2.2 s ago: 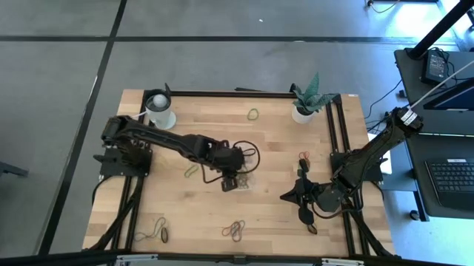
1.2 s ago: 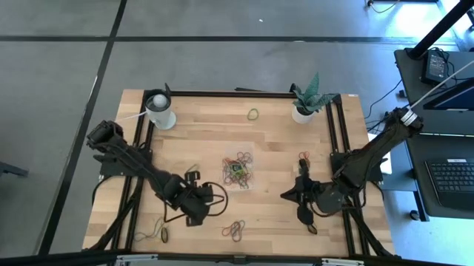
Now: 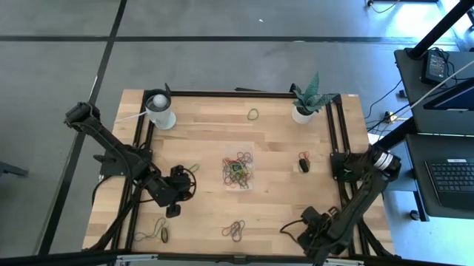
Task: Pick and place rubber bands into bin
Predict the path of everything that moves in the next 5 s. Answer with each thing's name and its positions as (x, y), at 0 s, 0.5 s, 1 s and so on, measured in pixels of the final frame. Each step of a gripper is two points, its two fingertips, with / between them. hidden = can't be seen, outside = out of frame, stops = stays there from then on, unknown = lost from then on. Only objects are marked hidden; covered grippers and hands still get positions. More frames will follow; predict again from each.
robot's right gripper: (314, 229)/(321, 223) (313, 232)/(314, 232) (308, 213)/(308, 213) (283, 189)/(283, 189) (296, 208)/(296, 208) (321, 227)/(322, 227) (322, 226)/(322, 226) (317, 227)/(319, 226) (323, 238)/(328, 235) (318, 245)/(323, 243) (318, 248)/(323, 245)

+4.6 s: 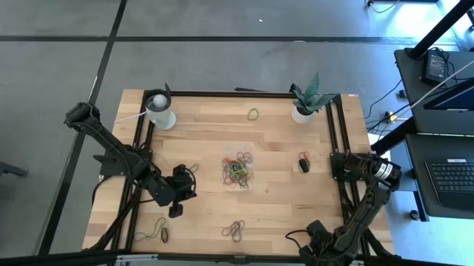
robot's right gripper: (317, 247)/(322, 244) (319, 244)/(324, 242) (313, 245)/(318, 242) (315, 245)/(315, 245) (320, 233)/(320, 233) (272, 192)/(272, 192) (242, 174)/(242, 174) (243, 180)/(245, 178) (240, 179)/(244, 174) (248, 171)/(249, 167) (273, 180)/(273, 179)

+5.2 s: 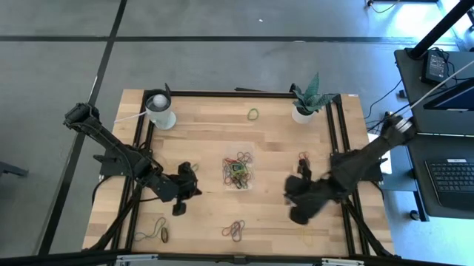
long green rubber band: (191, 171) (191, 171) hidden (191, 171) hidden hidden hidden hidden (242, 162) stops
robot's left gripper: (202, 194)/(202, 194) (205, 184)/(205, 184) (202, 163)/(203, 165) (196, 156)/(200, 161) (190, 168)/(193, 173) (195, 173)/(195, 173) (218, 159)/(218, 159) (238, 152)/(238, 152) (244, 158)/(244, 158) (239, 150)/(239, 155) (217, 143)/(217, 144)
robot's right gripper: (284, 196)/(284, 195) (298, 204)/(298, 203) (298, 203)/(298, 202) (295, 199)/(295, 198) (294, 199)/(294, 198) (294, 198)/(294, 197) (293, 198)/(293, 197) (291, 195)/(291, 194) (289, 192)/(289, 191) (286, 189)/(286, 188) (271, 146)/(272, 146)

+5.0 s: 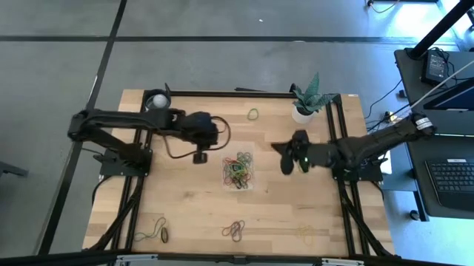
red rubber band: hidden hidden (304, 157) hidden hidden hidden hidden hidden hidden hidden (236, 160)
robot's left gripper: (217, 143)/(217, 144) (201, 147)/(201, 148) (200, 153)/(200, 153) (200, 154)/(200, 154) (201, 154)/(201, 154) (204, 156)/(204, 156) (197, 160)/(197, 160) (188, 159)/(188, 159) (185, 157)/(185, 157) (185, 158)/(185, 158) (188, 167)/(188, 167)
robot's right gripper: (271, 146)/(272, 146) (301, 127)/(302, 127) (309, 147)/(314, 145) (305, 153)/(312, 151) (303, 152)/(308, 151) (299, 153)/(299, 152) (301, 137)/(301, 137) (266, 132)/(266, 132) (238, 146)/(238, 146) (237, 159)/(241, 156) (242, 158)/(247, 153)

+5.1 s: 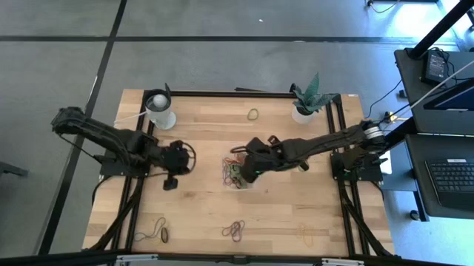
pink rubber band: (233, 229) (233, 229) (233, 229) hidden hidden hidden hidden hidden hidden hidden (238, 179)
robot's left gripper: (190, 172)/(190, 172) (216, 193)/(216, 194) (232, 208)/(232, 208) (229, 207)/(229, 207) (232, 223)/(233, 231) (228, 228)/(229, 235) (225, 230)/(225, 231) (231, 213)/(231, 214) (243, 183)/(243, 183) (239, 175)/(239, 176) (240, 171)/(239, 177)
robot's right gripper: (248, 159)/(252, 155) (282, 177)/(284, 174) (291, 181)/(292, 178) (291, 182)/(292, 178) (290, 182)/(291, 178) (288, 183)/(290, 179) (288, 183)/(290, 179) (288, 183)/(290, 179) (285, 183)/(286, 179) (283, 178)/(285, 175) (282, 176)/(284, 173)

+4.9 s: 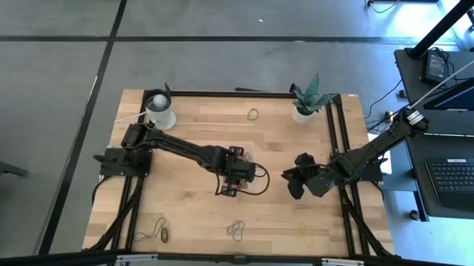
robot's left gripper: (240, 171)/(239, 176) (238, 167)/(237, 173) (225, 177)/(225, 177) (203, 179)/(203, 179) (195, 179)/(195, 179) (192, 180)/(192, 180) (190, 179)/(190, 180) (190, 179)/(190, 179) stops
robot's right gripper: (281, 176)/(283, 173) (281, 176)/(283, 173) (269, 165)/(271, 161) (247, 137)/(253, 131) (242, 123)/(253, 116) (250, 122)/(263, 120) (252, 125)/(262, 118) (250, 122)/(255, 114) (251, 120)/(251, 120) (250, 118)/(250, 118) (242, 133)/(242, 133)

